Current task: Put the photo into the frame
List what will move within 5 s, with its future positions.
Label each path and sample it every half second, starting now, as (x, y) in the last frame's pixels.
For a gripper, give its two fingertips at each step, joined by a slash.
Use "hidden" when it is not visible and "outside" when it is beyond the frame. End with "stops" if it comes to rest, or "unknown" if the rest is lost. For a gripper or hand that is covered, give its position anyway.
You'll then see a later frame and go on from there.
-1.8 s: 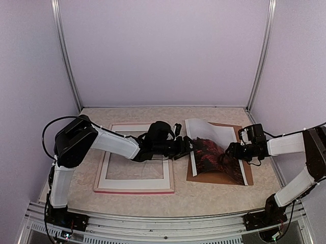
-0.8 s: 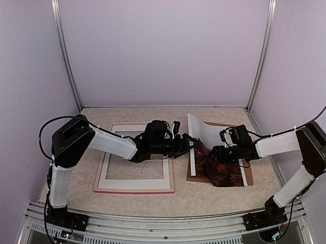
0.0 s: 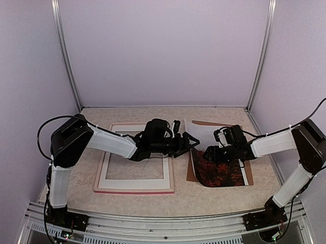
robot's left gripper: (190, 149)/(199, 143) (188, 153)/(199, 148) (181, 161)/(193, 157) (181, 164)/(194, 160) (177, 163)/(194, 159) (177, 160)/(196, 159) (178, 160)/(196, 159) (180, 162)/(196, 157) (178, 167)/(196, 162) (182, 169)/(199, 162) (184, 168)/(193, 163)
robot's right gripper: (203, 156)/(215, 157) (202, 156)/(213, 157) (201, 156)/(213, 157) (201, 156)/(213, 157) (213, 150)/(227, 150) (231, 149)/(245, 151) (228, 155)/(241, 157) (226, 155)/(238, 158) (227, 156)/(240, 159) (224, 157)/(236, 160) (221, 159)/(234, 162)

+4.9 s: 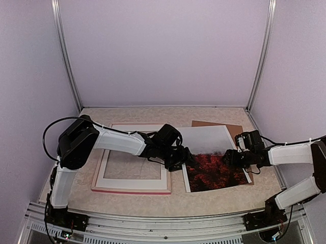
red forest photo: (211, 158) (211, 157) (211, 154) (199, 145) (187, 136) (182, 130) (179, 126) (179, 126) (180, 126) (174, 121) (162, 119)
robot's left gripper: (183, 168)/(195, 162) (186, 168)/(190, 165) (190, 158)/(190, 158) (181, 145)/(181, 145) (172, 134)/(172, 134) (172, 119)/(172, 119) (173, 121)/(174, 121) (174, 121)/(174, 121) (162, 122)/(174, 111) (120, 99)/(131, 87) (108, 124)/(122, 114)
robot's right gripper: (222, 159)/(234, 162) (220, 159)/(232, 161) (221, 159)/(233, 162) (219, 144)/(233, 145) (196, 127)/(212, 122) (169, 141)/(188, 129) (171, 145)/(184, 134) (182, 137)/(182, 136) (185, 127)/(185, 127) (189, 91)/(189, 91) (200, 122)/(200, 122)

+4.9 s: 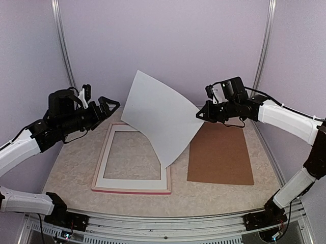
red forest photo: (161, 116) (170, 140) (164, 150) (157, 153) (153, 153) (150, 154) (150, 154) (150, 154) (149, 154) stops
robot's left gripper: (106, 114)/(119, 103) (119, 144)/(133, 135) (128, 159)/(144, 151) (128, 160)/(145, 154) (122, 159)/(140, 155) (112, 154)/(130, 148) (111, 154)/(128, 149) (111, 154)/(128, 149) (110, 154)/(127, 149) (105, 150)/(122, 144) (94, 153)/(110, 146)
robot's right gripper: (196, 116)/(197, 116) (202, 133)/(203, 133) (198, 151)/(198, 151) (189, 162)/(191, 163) (183, 170)/(186, 171) (175, 169)/(180, 172) (179, 161)/(185, 164) (179, 156)/(183, 159) (175, 152)/(177, 154) (176, 152)/(176, 152) (175, 149)/(175, 149)

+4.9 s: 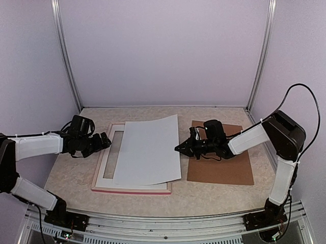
red forest photo: (149, 151) (146, 152) (145, 154) (145, 154) (144, 149) (140, 140) (131, 131) (129, 143) (130, 156) (135, 155) (139, 154)
pink wooden picture frame: (134, 158) (135, 158) (139, 158) (143, 158) stops
robot's left gripper: (94, 150)/(111, 143) (99, 157)/(114, 150) (104, 158)/(118, 151) (107, 159)/(122, 152) (101, 151)/(116, 143) (89, 142)/(103, 132) (84, 140)/(98, 130) (78, 138)/(92, 126) (78, 137)/(92, 126) (79, 138)/(92, 127) (83, 140)/(97, 130)
robot's right gripper: (175, 149)/(176, 149) (173, 150)/(173, 150) (171, 151)/(171, 151) (170, 151)/(170, 151) (164, 138)/(164, 138) (152, 120)/(152, 120) (134, 108)/(134, 108) (125, 111)/(125, 112) (153, 145)/(153, 145) (165, 148)/(165, 148) (166, 149)/(167, 149)

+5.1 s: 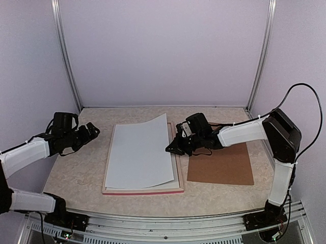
robot's left gripper: (85, 141)/(99, 131) (89, 143)/(104, 134) (90, 143)/(105, 134) (91, 143)/(106, 134) (90, 143)/(106, 134) (91, 142)/(107, 134) (102, 151)/(118, 145) (138, 145)/(158, 145) (175, 147)/(195, 151) (184, 155)/(203, 158) (188, 155)/(205, 157)
robot's right gripper: (167, 150)/(167, 150) (169, 151)/(169, 151) (167, 151)/(167, 151) (166, 152)/(166, 152) (165, 153)/(170, 155) (170, 148)/(179, 150) (178, 150)/(190, 150) (215, 147)/(229, 147) (241, 147)/(254, 150) (243, 149)/(256, 154) (241, 153)/(253, 158)

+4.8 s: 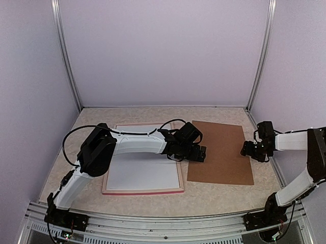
brown backing board: (219, 153) (219, 153) (217, 151) (215, 146) (212, 141) (207, 136) (208, 136) (207, 138) (208, 137) (200, 137) (188, 137)
robot's left gripper: (186, 155)/(205, 157) (189, 156)/(206, 157) (187, 158)/(204, 158) (185, 159)/(203, 158) (188, 156)/(205, 155) (185, 153)/(203, 150) (179, 148)/(198, 146) (178, 147)/(196, 145) (175, 142)/(194, 140) (172, 128)/(191, 124) (160, 119)/(177, 110)
robot's right gripper: (241, 152)/(254, 157) (239, 152)/(250, 157) (238, 151)/(246, 156) (240, 133)/(246, 138) (232, 121)/(235, 126) (216, 119)/(220, 123) (216, 118)/(220, 121) (219, 124)/(221, 124) (221, 116)/(222, 116) (203, 115)/(210, 117) (181, 121)/(190, 122)

